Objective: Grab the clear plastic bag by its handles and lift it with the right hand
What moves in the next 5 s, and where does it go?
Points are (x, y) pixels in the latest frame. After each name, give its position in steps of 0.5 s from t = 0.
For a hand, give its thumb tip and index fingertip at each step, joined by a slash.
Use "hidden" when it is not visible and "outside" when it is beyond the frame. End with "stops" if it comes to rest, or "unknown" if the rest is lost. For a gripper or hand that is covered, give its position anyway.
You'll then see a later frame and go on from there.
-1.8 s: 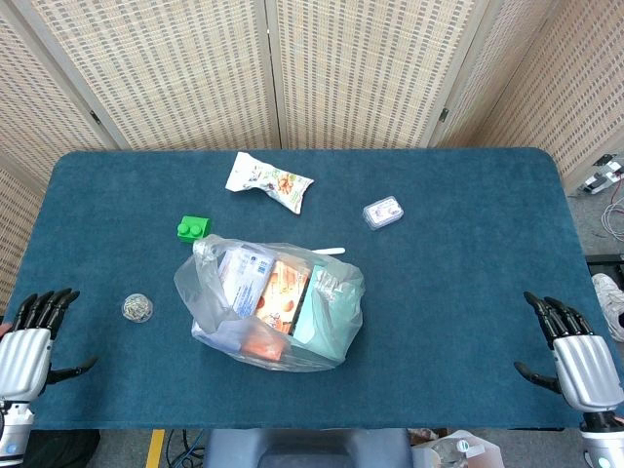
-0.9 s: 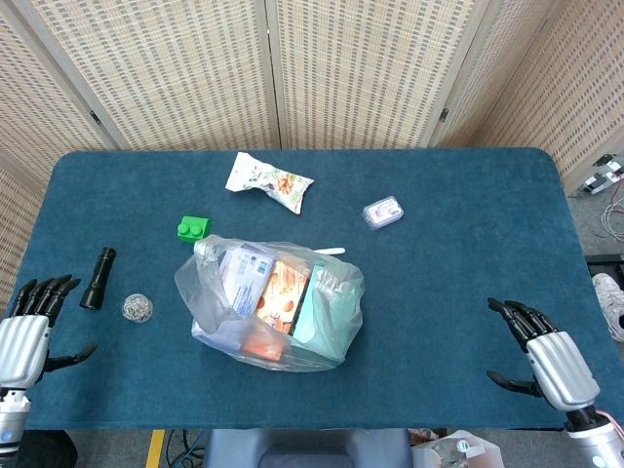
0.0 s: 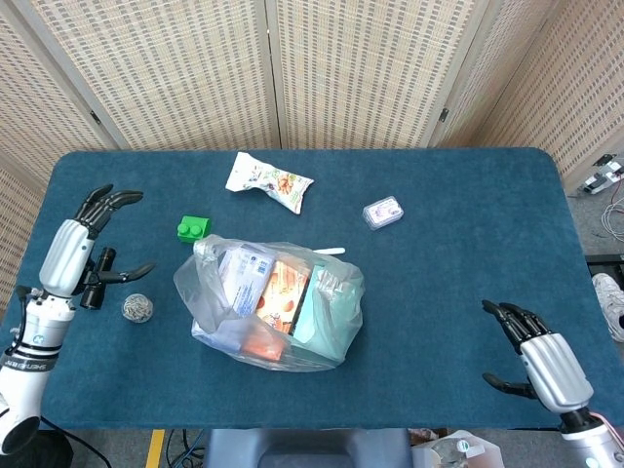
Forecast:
left robot hand: (154, 264)/(142, 194) (197, 258)/(194, 192) (230, 265)/(237, 215) (250, 258)/(249, 237) (233, 246)/(226, 242) (220, 239)/(213, 239) (215, 236)/(208, 236) (215, 236)/(208, 236) (214, 234)/(207, 234) (210, 235)/(203, 234) (202, 231)/(193, 230)
right robot hand: (483, 375)/(483, 301) (483, 375)/(483, 301) (487, 376)/(488, 303) (489, 377)/(492, 303) (470, 378)/(465, 305) (429, 385)/(415, 304) (384, 389)/(361, 300) (350, 381)/(323, 287) (318, 367)/(287, 283) (295, 351)/(265, 295) (282, 363)/(246, 312)

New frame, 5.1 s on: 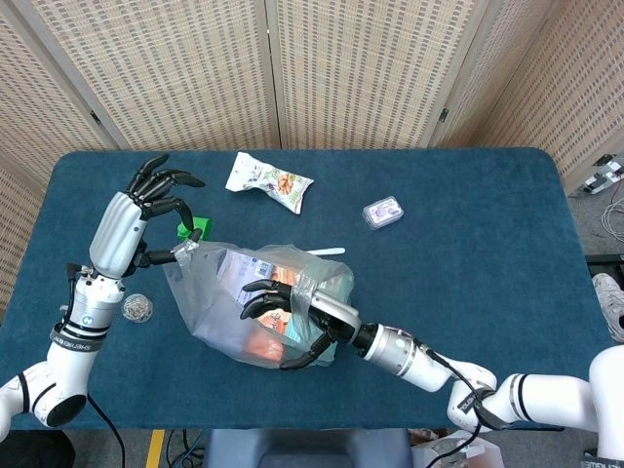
left robot hand: (200, 230)/(191, 229) (196, 227)/(188, 227) (219, 245)/(220, 215) (242, 252)/(247, 205) (263, 255)/(273, 201) (287, 266)/(300, 202) (280, 266)/(292, 179) (240, 260)/(254, 168) (200, 235)/(195, 150) (161, 228)/(144, 146) (125, 244)/(109, 165)
right robot hand: (280, 367)/(242, 316) (274, 357)/(238, 302) (254, 353)/(221, 284) (252, 349)/(227, 284) (246, 353)/(210, 283) (243, 354)/(213, 292) (241, 354)/(210, 304) (242, 345)/(232, 322) (247, 337)/(239, 316) (252, 319)/(240, 303) (257, 296)/(241, 292)

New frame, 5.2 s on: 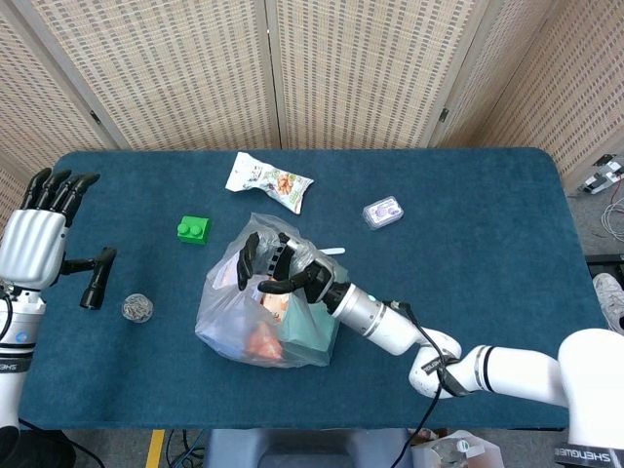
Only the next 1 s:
clear plastic bag of groceries: (268, 294) (281, 292) (275, 283)
left robot hand: (111, 254)/(98, 175) (97, 291)/(86, 223) (86, 322)/(74, 258)
right robot hand: (258, 287)/(242, 289) (257, 253)/(257, 277) (244, 232)/(246, 261)

